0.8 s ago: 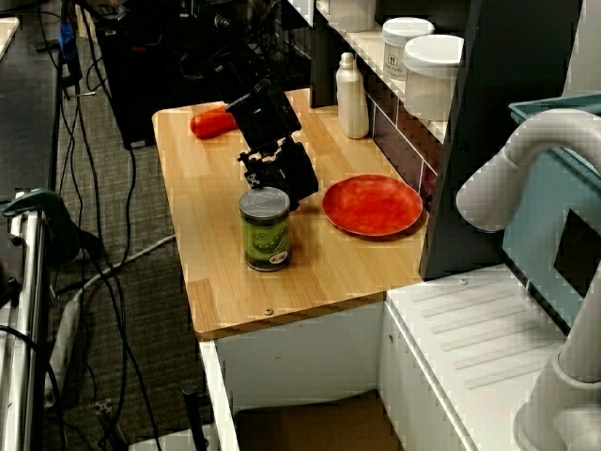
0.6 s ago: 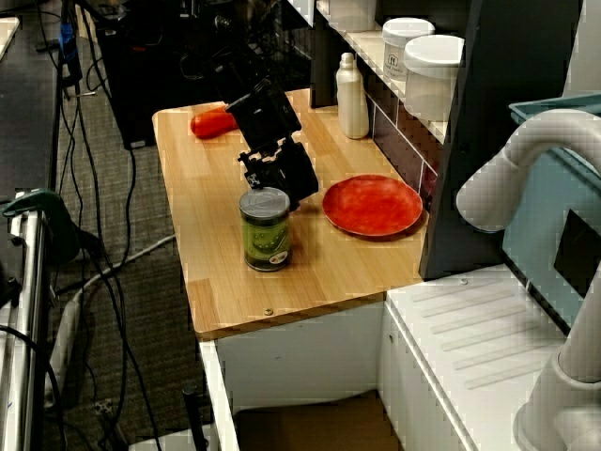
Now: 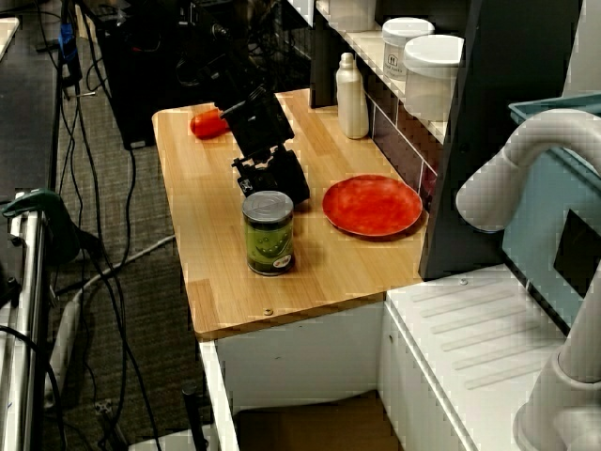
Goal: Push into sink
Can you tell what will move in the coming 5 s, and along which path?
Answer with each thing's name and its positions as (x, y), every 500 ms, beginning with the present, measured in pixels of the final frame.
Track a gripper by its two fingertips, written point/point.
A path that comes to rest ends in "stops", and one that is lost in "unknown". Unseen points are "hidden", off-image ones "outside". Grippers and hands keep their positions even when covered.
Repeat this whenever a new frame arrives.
green-labelled tin can: (269, 233) (269, 233) (269, 233) (269, 233) (299, 284) (337, 347) (375, 411) (366, 446) stops
black robot gripper: (271, 210)/(298, 201) (263, 200)/(293, 193) (258, 194)/(292, 188) (253, 189)/(290, 184) (246, 225)/(291, 223) (240, 271)/(291, 273) (233, 317)/(292, 322) (169, 365)/(233, 371) (160, 358)/(224, 358) stops

